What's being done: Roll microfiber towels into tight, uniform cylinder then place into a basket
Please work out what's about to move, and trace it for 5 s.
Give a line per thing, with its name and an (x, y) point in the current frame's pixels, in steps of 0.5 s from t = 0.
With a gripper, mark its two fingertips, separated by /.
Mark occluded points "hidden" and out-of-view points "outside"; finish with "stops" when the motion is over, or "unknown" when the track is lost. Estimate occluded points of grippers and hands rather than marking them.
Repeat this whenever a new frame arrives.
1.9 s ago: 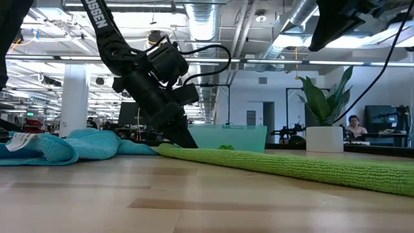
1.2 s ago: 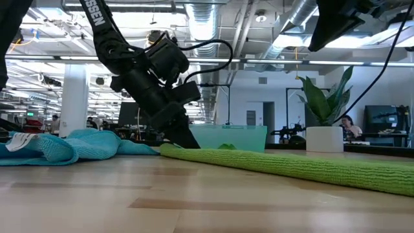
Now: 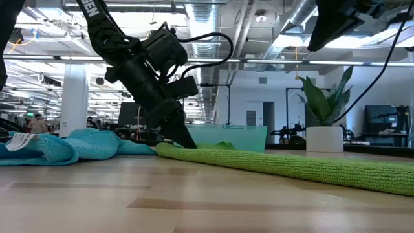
robot's left gripper: (197, 148)/(197, 149) (198, 148)/(197, 149) (198, 147)/(198, 149) (198, 146)/(197, 149) (198, 145)/(197, 148) (198, 145)/(198, 147) (202, 141)/(202, 141) (211, 104)/(211, 104) (206, 125)/(206, 125) (206, 129)/(207, 129) (207, 101)/(209, 102)

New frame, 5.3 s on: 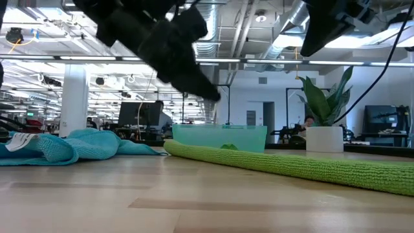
green microfiber towel: (292, 165) (292, 166) (295, 167) (297, 168) (300, 169) (304, 170) (304, 170) (299, 170) (186, 169) stops
robot's left gripper: (221, 100)/(220, 97) (208, 156)/(205, 161) (205, 127)/(203, 134) (211, 133)/(213, 137) (210, 163)/(209, 169) (226, 141)/(225, 146) (283, 136)/(285, 138) (237, 179)/(234, 186) (161, 148)/(149, 153) (102, 52)/(88, 53) (76, 57)/(61, 61)
robot's right gripper: (302, 56)/(306, 56) (293, 57)/(296, 58) (298, 62)/(301, 63) (309, 63)/(312, 64) (302, 66)/(304, 67) (303, 66)/(305, 67) (301, 66)/(304, 67) (300, 65)/(303, 66) (295, 66)/(298, 66) (275, 25)/(276, 30) (246, 37)/(244, 38)

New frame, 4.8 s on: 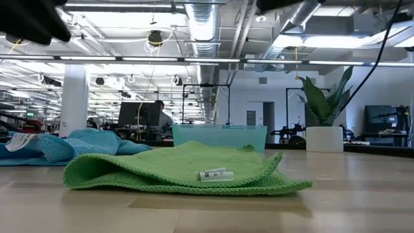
green microfiber towel: (186, 169) (186, 169) (186, 169) (187, 169) (189, 169) (191, 169) (198, 162) (207, 141) (205, 97) (192, 96) (203, 131)
robot's left gripper: (70, 40)/(53, 43) (96, 87)/(82, 91) (112, 81)/(68, 78) (122, 124)/(69, 139) (130, 150)/(80, 167) (137, 179)/(89, 195) (129, 180)/(127, 181) (122, 135)/(122, 135) (102, 55)/(102, 55) (118, 25)/(118, 25) (166, 101)/(166, 101)
robot's right gripper: (262, 3)/(260, 8) (228, 45)/(226, 47) (244, 62)/(231, 70) (287, 131)/(257, 125) (279, 192)/(248, 172) (283, 219)/(260, 199) (273, 209)/(270, 207) (294, 140)/(293, 139) outside/(310, 1) outside (269, 99)/(269, 99)

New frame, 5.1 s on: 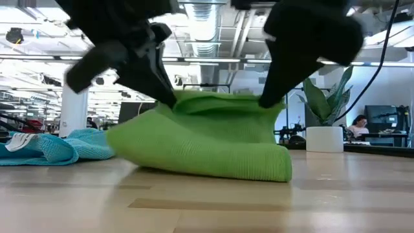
green microfiber towel: (206, 138) (211, 147) (217, 149) (216, 142) (214, 135) (211, 132) (209, 139) (211, 149) (207, 156) stops
robot's left gripper: (171, 106)/(171, 106) (175, 119)/(175, 119) (166, 122)/(162, 128) (135, 94)/(130, 98) (127, 88)/(121, 91) (128, 92)/(122, 96) (126, 93)/(121, 96) (122, 100)/(116, 103) (126, 101)/(121, 104) (130, 98)/(121, 103) (169, 95)/(163, 99)
robot's right gripper: (270, 108)/(270, 108) (266, 123)/(266, 123) (262, 125)/(262, 125) (247, 89)/(247, 89) (242, 82)/(242, 82) (233, 57)/(233, 57) (239, 102)/(239, 102) (246, 124)/(247, 124) (244, 129)/(252, 123) (284, 93)/(288, 85) (249, 69)/(252, 68)

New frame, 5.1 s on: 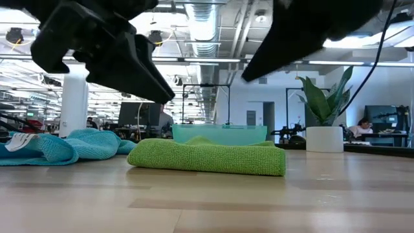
robot's left gripper: (175, 97)/(170, 100) (175, 114)/(171, 116) (165, 162)/(160, 168) (176, 146)/(168, 147) (170, 86)/(162, 86) (170, 51)/(165, 61) (164, 62)/(153, 64) (155, 21)/(138, 11) (139, 22)/(125, 19) (150, 63)/(138, 62) (159, 132)/(139, 150)
robot's right gripper: (243, 82)/(247, 81) (229, 134)/(234, 134) (251, 162)/(253, 158) (260, 164)/(261, 160) (266, 68)/(260, 71) outside outside/(230, 11) outside outside outside (297, 31)/(273, 49)

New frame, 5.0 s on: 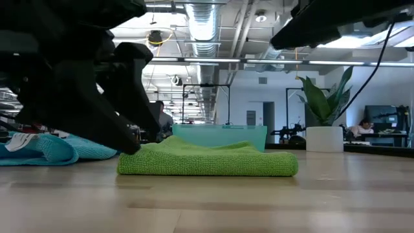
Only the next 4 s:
green microfiber towel: (207, 159) (207, 159) (206, 158) (205, 159) (200, 162) (187, 162) (170, 162) (161, 160) (158, 158)
robot's left gripper: (159, 132)/(139, 150) (157, 156)/(138, 180) (147, 165)/(134, 185) (141, 172)/(139, 181) (110, 174)/(109, 174) (56, 177)/(53, 174) (83, 171)/(82, 167) (94, 175)/(92, 173) (71, 184)/(69, 183)
robot's right gripper: (297, 31)/(273, 49) (280, 155)/(257, 139) (272, 176)/(259, 162) (275, 177)/(268, 171) (302, 185)/(298, 185) (333, 147)/(329, 149) (278, 162)/(278, 162) (260, 157)/(260, 158) (265, 155)/(266, 156)

